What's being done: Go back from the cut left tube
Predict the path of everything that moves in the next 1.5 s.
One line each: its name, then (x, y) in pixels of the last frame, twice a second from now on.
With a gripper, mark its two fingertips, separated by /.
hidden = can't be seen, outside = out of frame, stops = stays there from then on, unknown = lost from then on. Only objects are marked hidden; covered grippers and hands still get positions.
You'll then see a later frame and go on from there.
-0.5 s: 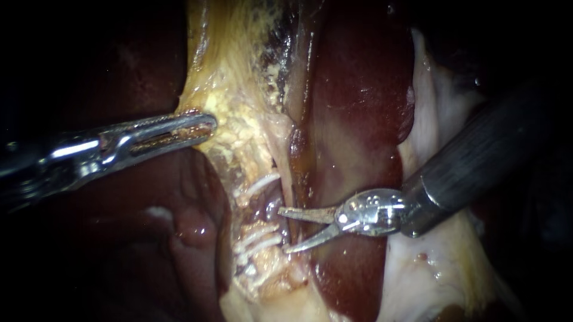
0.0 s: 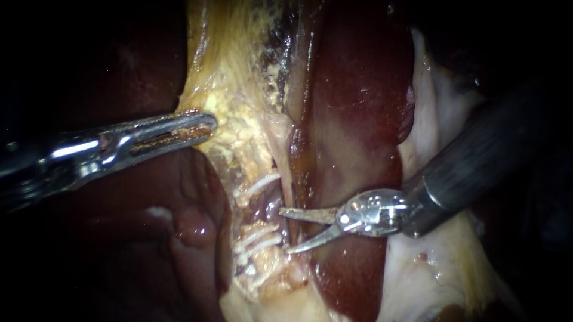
yellowish gallbladder with clipped tubes: (252, 121) (254, 121) (257, 122) (269, 122)
left gripper: (215, 119)/(211, 132) (219, 121)/(216, 134) (228, 122)/(224, 135) (254, 118)/(250, 132)
right gripper: (280, 211)/(287, 252) (314, 184)/(324, 229) (341, 163)/(354, 210) (341, 164)/(354, 212)

